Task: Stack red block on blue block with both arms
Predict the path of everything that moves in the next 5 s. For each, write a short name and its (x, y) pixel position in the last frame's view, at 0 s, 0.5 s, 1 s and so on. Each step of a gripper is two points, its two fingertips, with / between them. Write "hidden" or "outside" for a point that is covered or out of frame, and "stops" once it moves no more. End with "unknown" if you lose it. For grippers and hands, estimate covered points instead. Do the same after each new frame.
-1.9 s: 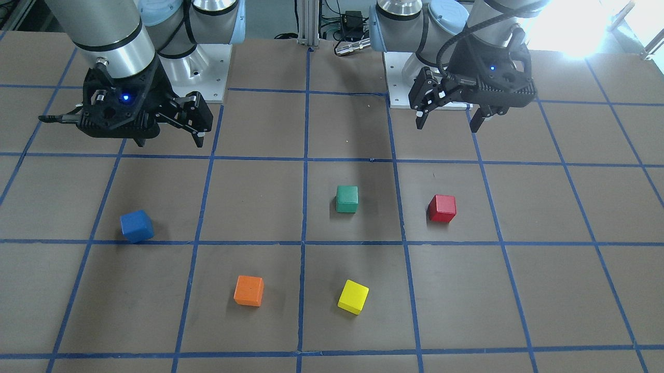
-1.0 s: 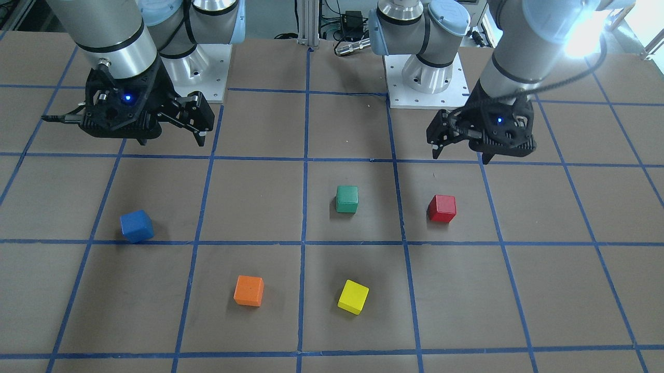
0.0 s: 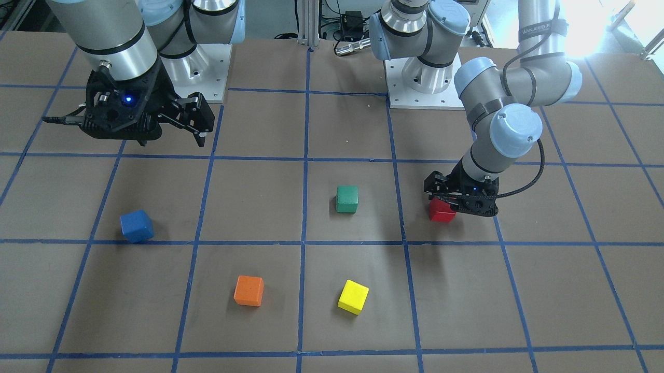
red block: (442, 208) (443, 210) (430, 213) (390, 217) (347, 219) (289, 214) (275, 214) stops
robot's left gripper: (469, 202)/(434, 197) (461, 205)/(433, 201) (461, 211)/(440, 208) (417, 217)/(394, 214) (341, 213)/(317, 209) (300, 215)/(277, 211) (287, 213)/(266, 210) (294, 209)/(260, 204) (341, 203)/(299, 201) (423, 186)/(378, 184) (470, 165)/(423, 162)
robot's right gripper: (201, 144)/(149, 144) (201, 144)/(149, 143) (201, 143)/(149, 143) (200, 143)/(148, 143) (200, 142)/(148, 142) (201, 142)/(148, 142) (201, 143)/(148, 142) (201, 142)/(148, 142) (207, 146)/(157, 145) (236, 171)/(191, 169) (270, 202)/(232, 199)

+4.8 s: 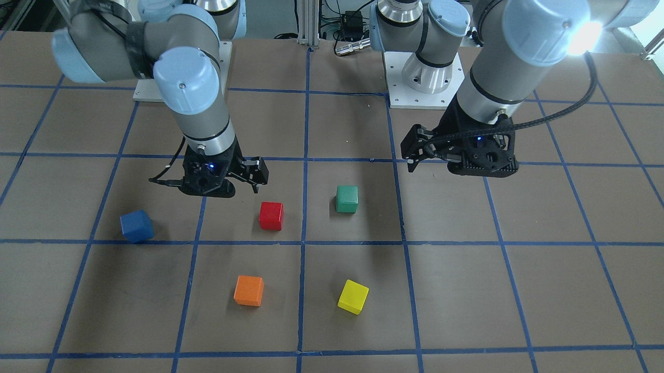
red block: (272, 216) (272, 216) (259, 214) (222, 211) (186, 207) (147, 206) (116, 207) (122, 208) (126, 211) (128, 214) (128, 218)
robot's left gripper: (456, 172)/(409, 170) (475, 159)/(428, 157) (473, 154)/(426, 150) stops
robot's right gripper: (255, 189)/(215, 187) (281, 209)/(244, 206) (290, 217)/(254, 213) (286, 221)/(261, 220) (232, 216)/(209, 215) (153, 208)/(127, 210) (132, 209)/(106, 215) (135, 211)/(111, 218) (142, 211)/(118, 218) (142, 215)/(118, 223) (144, 218)/(119, 225)

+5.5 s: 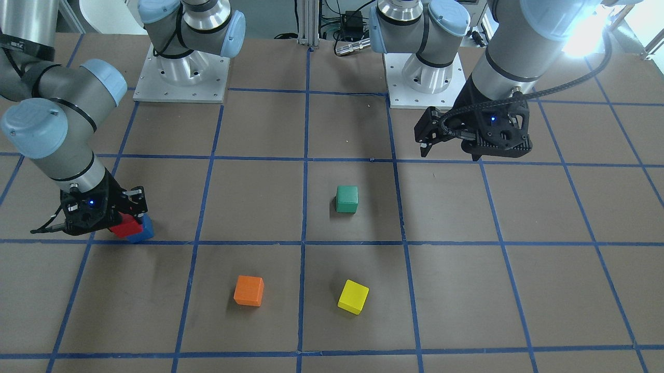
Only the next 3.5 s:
robot's right gripper: (141, 224)/(117, 231) (142, 223)/(117, 230) (143, 222)/(119, 229) (145, 221)/(118, 229) (134, 215)/(89, 226) (144, 182)/(92, 190) (178, 144)/(124, 147) (198, 152)/(145, 152)

